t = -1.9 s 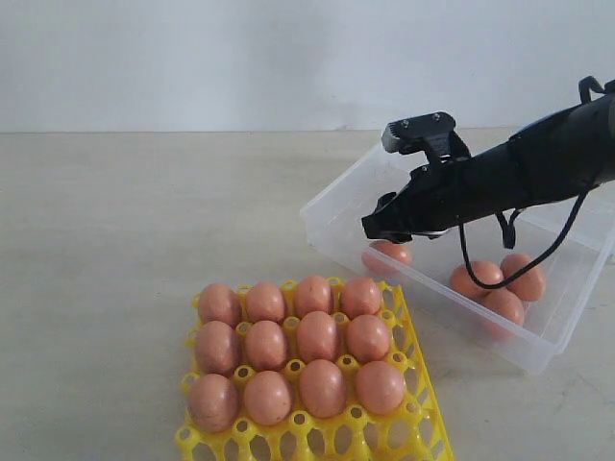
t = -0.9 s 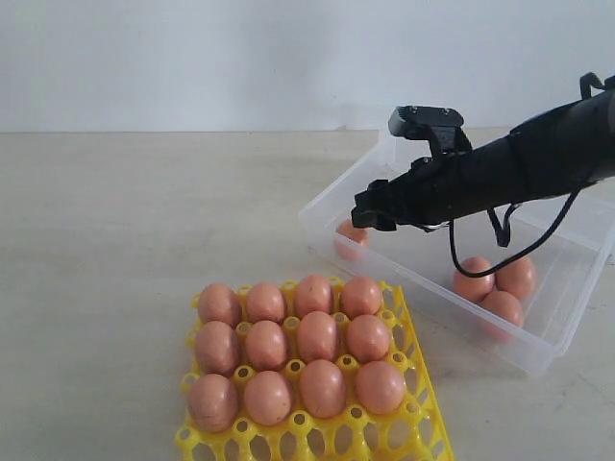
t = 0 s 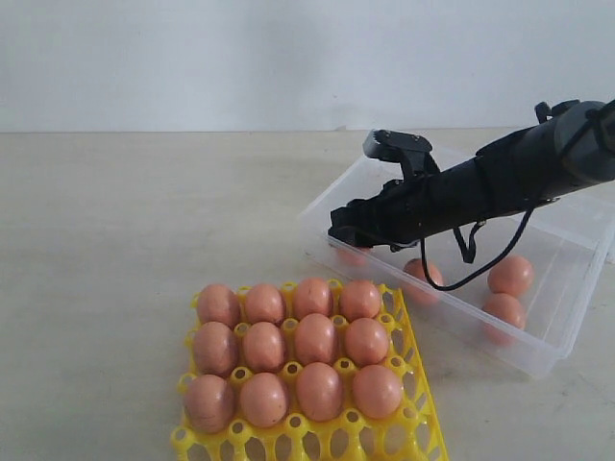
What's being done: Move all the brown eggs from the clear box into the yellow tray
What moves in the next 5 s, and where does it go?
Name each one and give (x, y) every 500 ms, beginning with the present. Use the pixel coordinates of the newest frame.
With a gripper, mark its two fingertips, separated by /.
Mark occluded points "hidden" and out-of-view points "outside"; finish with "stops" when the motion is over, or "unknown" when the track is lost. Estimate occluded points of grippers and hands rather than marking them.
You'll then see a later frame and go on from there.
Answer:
brown egg: (354, 247) (355, 248) (419, 128) hidden (246, 161) (201, 350) (184, 439) (195, 435) (199, 434) (198, 438) (197, 444)
robot's right gripper: (331, 239)/(361, 239) (333, 240)/(359, 240) (399, 122)/(433, 117) outside (255, 67)/(294, 53) (117, 431)/(165, 382) outside/(184, 421) outside/(199, 421) (165, 457)/(205, 414) (165, 457)/(205, 414) outside/(214, 404)

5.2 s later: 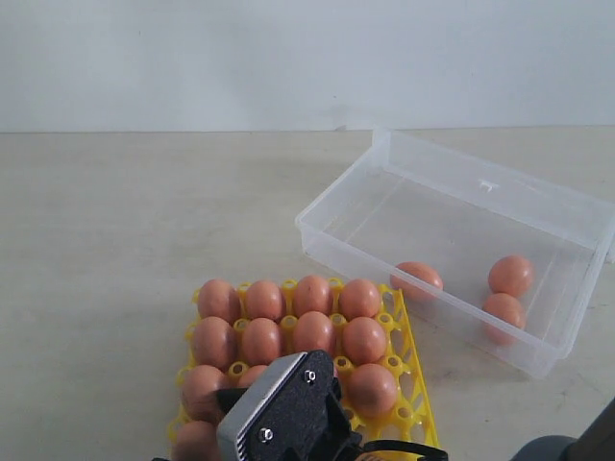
brown egg: (510, 277) (510, 277) (510, 277) (510, 277) (507, 272) (499, 252) (504, 251) (457, 251) (430, 253) (432, 259) (436, 253)
robot's right gripper: outside/(214, 403) (234, 201)/(290, 191) (525, 57)/(528, 57) (491, 271)/(516, 260) (476, 299)/(519, 290) (454, 290)/(496, 285) (445, 247)/(482, 237) (442, 238)/(481, 231) (395, 247)/(431, 248) (399, 254)/(431, 254) (407, 250)/(436, 248)

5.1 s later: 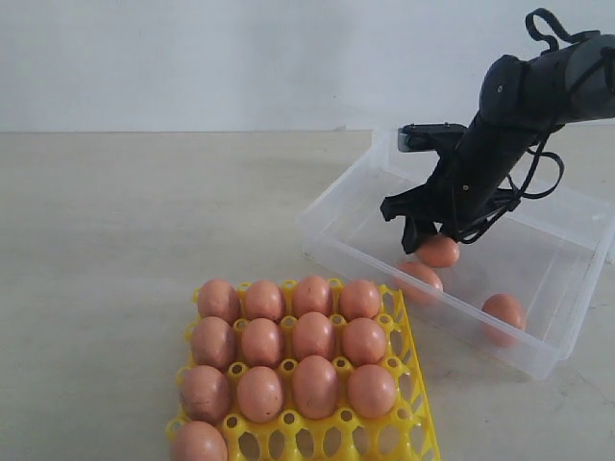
brown egg: (436, 251) (462, 122) (463, 37) (410, 76) (302, 320) (216, 407) (209, 413) (220, 410) (239, 427) (253, 430) (248, 441)
robot's right gripper: (406, 247)/(436, 244) (402, 143)/(432, 140) outside (416, 69)/(449, 70) (262, 299)/(298, 266) (155, 411)/(193, 373) (177, 402)/(218, 366) (184, 399)/(224, 365) (218, 412)/(259, 379) (210, 422)/(251, 387) (197, 442)/(235, 404)

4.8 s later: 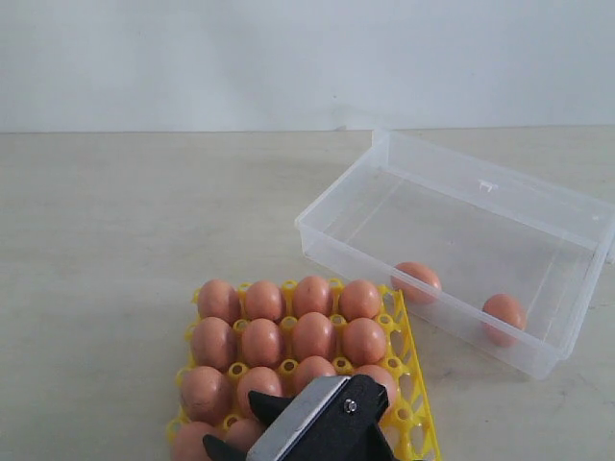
brown egg: (199, 449) (194, 449) (194, 449) (194, 449) (194, 449) (194, 449) (194, 449) (194, 449) (194, 449) (182, 452) (179, 452)
yellow egg tray: (304, 384) (302, 386) (302, 386) (302, 386) (302, 386) (302, 386) (302, 386) (302, 386) (301, 387) (293, 392) (291, 393)
robot's right gripper: (205, 447)/(244, 408) (201, 436)/(239, 400) (209, 432)/(244, 396) (209, 397)/(249, 362) (559, 43)/(605, 52) (443, 195)/(466, 195) (413, 260)/(434, 251) (405, 266)/(434, 250) (399, 269)/(427, 253) (398, 302)/(425, 288) (397, 297)/(418, 287)

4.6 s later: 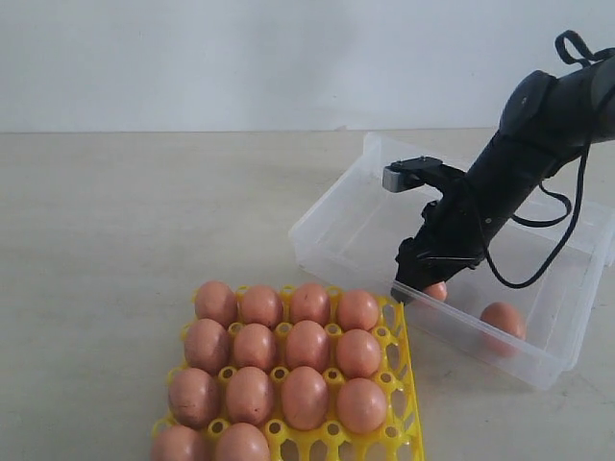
brown egg: (242, 449) (242, 449) (242, 449) (242, 449) (242, 449) (242, 449) (242, 449) (242, 449) (231, 455) (230, 453) (231, 449)
brown egg: (426, 285) hidden hidden hidden (389, 64) (311, 373) (291, 421) (278, 417) (278, 433) (282, 438) (285, 440)
robot's right gripper: (397, 302)/(424, 289) (398, 290)/(419, 280) (430, 121)/(464, 118) outside (359, 59)/(393, 50) (278, 386)/(309, 338) (258, 439)/(288, 398) (249, 444)/(279, 404) (244, 458)/(273, 416) outside/(281, 419) outside/(283, 414)

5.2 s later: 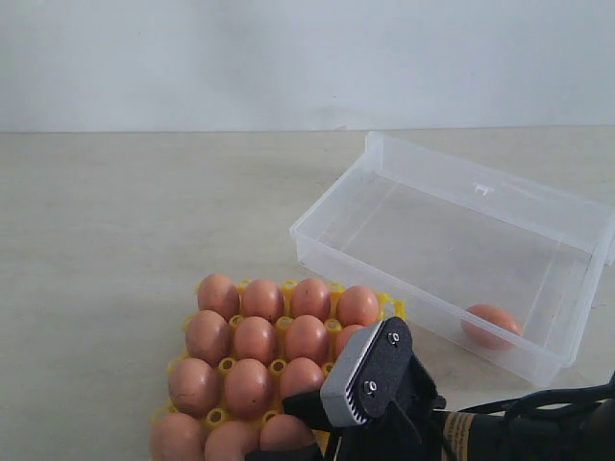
brown egg: (178, 441) (178, 441) (178, 441) (178, 441) (176, 441) (172, 442) (168, 443) stops
brown egg: (233, 449) (233, 449) (233, 449) (233, 449) (231, 449) (228, 451) (223, 453) (218, 455) stops
brown egg: (287, 442) (291, 447) (291, 447) (291, 447) (290, 448) (286, 450) (282, 453) (277, 456) stops
brown egg: (492, 327) (492, 327) (492, 327) (492, 327) (492, 327) (493, 331) (494, 336) (496, 342) (455, 204) (497, 77) (418, 225)
yellow egg tray: (289, 386) (289, 386) (289, 386) (289, 386) (288, 387) (285, 388) (282, 391) stops
robot's right gripper: outside/(284, 413) (233, 410)/(273, 364) (501, 51)/(521, 49) (478, 214)/(505, 202) (461, 284)/(492, 269) (485, 341)/(513, 322) (481, 353)/(508, 335) (475, 350)/(495, 336) (431, 199)/(460, 189) (475, 86)/(524, 73) (354, 9)/(400, 2)

